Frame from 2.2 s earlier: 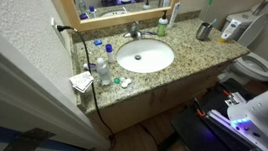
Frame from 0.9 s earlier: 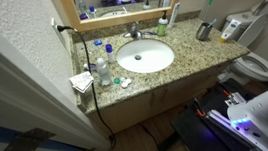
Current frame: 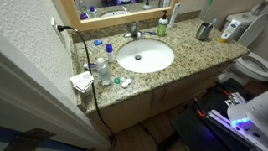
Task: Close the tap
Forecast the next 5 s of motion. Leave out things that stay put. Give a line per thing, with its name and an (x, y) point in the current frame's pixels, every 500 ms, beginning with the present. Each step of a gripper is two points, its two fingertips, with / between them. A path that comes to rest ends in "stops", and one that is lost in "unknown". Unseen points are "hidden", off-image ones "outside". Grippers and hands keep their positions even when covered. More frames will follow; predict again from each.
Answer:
gripper: outside outside outside (171, 3)/(160, 5) (157, 10)/(146, 12) (156, 12)/(144, 13) (149, 18)/(137, 19) (148, 20)/(137, 21) (147, 22)/(135, 23) (146, 22)/(134, 22) (144, 23)/(133, 23)

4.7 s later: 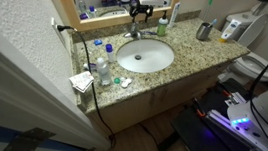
gripper: (145, 22)/(134, 22) (141, 23)/(132, 24) (140, 24)/(136, 24) (141, 26)/(137, 26) (144, 34)/(141, 34) (145, 20)/(136, 20) (147, 18)/(135, 19) (146, 21)/(135, 23) (145, 22)/(134, 24) (141, 23)/(134, 24) (139, 24)/(135, 25)

